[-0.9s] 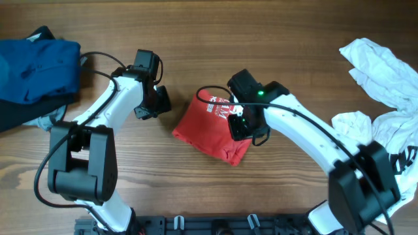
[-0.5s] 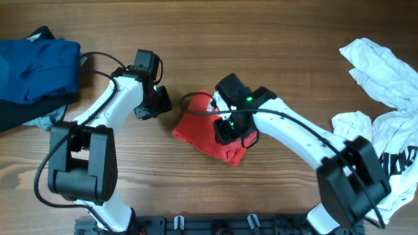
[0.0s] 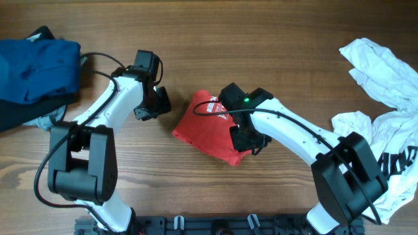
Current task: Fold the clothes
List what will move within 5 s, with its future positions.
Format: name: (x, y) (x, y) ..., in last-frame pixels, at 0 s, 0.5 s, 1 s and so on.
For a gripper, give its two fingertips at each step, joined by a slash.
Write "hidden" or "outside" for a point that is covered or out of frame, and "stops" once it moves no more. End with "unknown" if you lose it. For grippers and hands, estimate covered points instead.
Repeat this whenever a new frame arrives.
red folded T-shirt with white print: (218, 127) (218, 127) (213, 127) (180, 122) (167, 120) (167, 134) (168, 131) (168, 131) (133, 99) (94, 64) (56, 63)
robot's left gripper: (155, 115)/(167, 111) (189, 102)/(199, 99) (194, 116)/(202, 116) (143, 126)/(154, 117) (133, 98)/(143, 93) (132, 140)/(143, 136) (124, 116)/(142, 108) (156, 104)/(172, 98) (179, 108)/(180, 108) (83, 42)/(83, 42) (11, 43)/(12, 42)
robot's right gripper: (243, 149)/(254, 147) (275, 116)/(287, 120) (276, 118)/(289, 121) (275, 117)/(288, 120) (219, 126)/(220, 126) (203, 137)/(204, 136) (226, 109)/(232, 107) (230, 110)/(237, 108) (234, 114)/(241, 112) (255, 97)/(263, 96) (255, 99)/(264, 98)

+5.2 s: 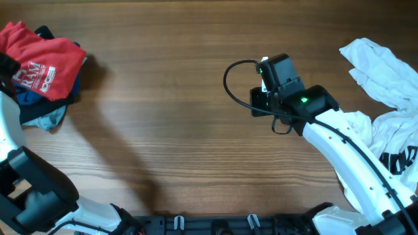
robot's left gripper: outside outside (50, 44)/(78, 28) (129, 118)/(162, 111) (105, 134)/(144, 133) (105, 142)/(144, 140) (105, 142)/(143, 140) (105, 142)/(143, 140) (104, 143)/(142, 141) (100, 133)/(134, 127) (106, 126)/(141, 124)
robot's right gripper: (255, 99)/(264, 98) (255, 99)/(264, 98) (237, 84)/(270, 80) (281, 103)/(314, 110) (300, 131)/(335, 133) (302, 135)/(340, 131) (282, 126)/(316, 117) stops

